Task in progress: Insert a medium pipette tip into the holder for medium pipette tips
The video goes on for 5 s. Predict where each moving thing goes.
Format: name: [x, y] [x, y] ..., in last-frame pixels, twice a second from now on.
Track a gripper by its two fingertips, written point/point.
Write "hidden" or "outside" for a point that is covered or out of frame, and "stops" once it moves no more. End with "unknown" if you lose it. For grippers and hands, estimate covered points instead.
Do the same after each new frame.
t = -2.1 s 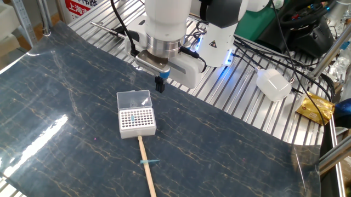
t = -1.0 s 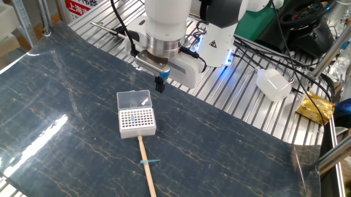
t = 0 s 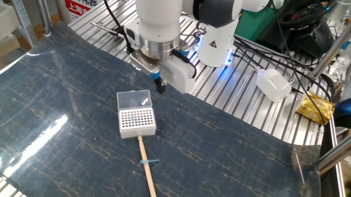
gripper: [160, 91]/[160, 91] [158, 95]/[158, 95] [151, 106]/[151, 106] [150, 109]/[150, 109] [150, 110]/[150, 110] [149, 110]/[149, 110] [149, 110]/[149, 110] [150, 117]/[150, 117] [150, 129]/[150, 129] [151, 136]/[151, 136] [150, 140]/[150, 140]

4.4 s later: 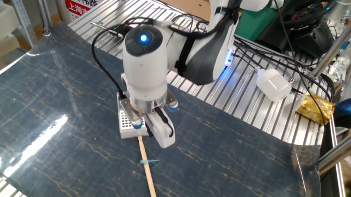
gripper: [151, 135]/[151, 135] [150, 139]/[150, 139] [149, 144]/[149, 144] [145, 148]/[145, 148] [141, 155]/[141, 155] [140, 158]/[140, 158] [140, 160]/[140, 160] [140, 161]/[140, 161] stops

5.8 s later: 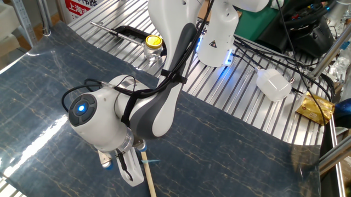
gripper: [139, 162]/[139, 162] [139, 162]/[139, 162] [139, 162]/[139, 162] [136, 155]/[142, 171] [138, 150]/[145, 173] stops

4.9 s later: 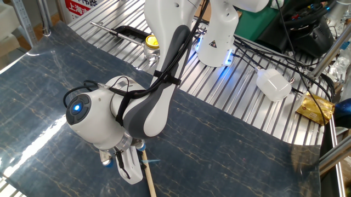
translucent blue pipette tip: [149, 161] [150, 160] [151, 160] [151, 158] [151, 154] [149, 148] [145, 143] hidden hidden hidden [128, 126]
gripper: [139, 151]/[146, 173] [139, 151]/[146, 173] [139, 151]/[146, 173] [142, 160]/[143, 160] [142, 154]/[142, 155] [140, 148]/[140, 149] [137, 142]/[137, 143] [127, 136]/[127, 137] [119, 132]/[120, 132] [119, 130]/[120, 131] [123, 128]/[123, 129]

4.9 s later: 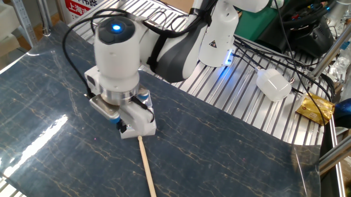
translucent blue pipette tip: [128, 127] [131, 124] [127, 121] [128, 122] [129, 123] [129, 123] [129, 123] [127, 120] [125, 117] [123, 115] [122, 115]
gripper: [121, 129]/[122, 130] [124, 126]/[125, 127] [121, 125]/[121, 125] [122, 125]/[123, 126] [123, 125]/[123, 125] [123, 124]/[124, 125] [123, 125]/[124, 125] [123, 121]/[124, 121] [120, 120]/[121, 120] [118, 119]/[118, 119] [117, 118]/[117, 119]

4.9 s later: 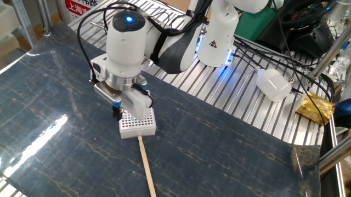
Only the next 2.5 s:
translucent blue pipette tip: [122, 115] [123, 114] [124, 114] [127, 113] [129, 112] [131, 112]
gripper: [117, 118]/[117, 119] [119, 118]/[119, 119] [120, 118]/[121, 118] [122, 118]/[122, 118] [126, 116]/[126, 117] [128, 116]/[129, 116]

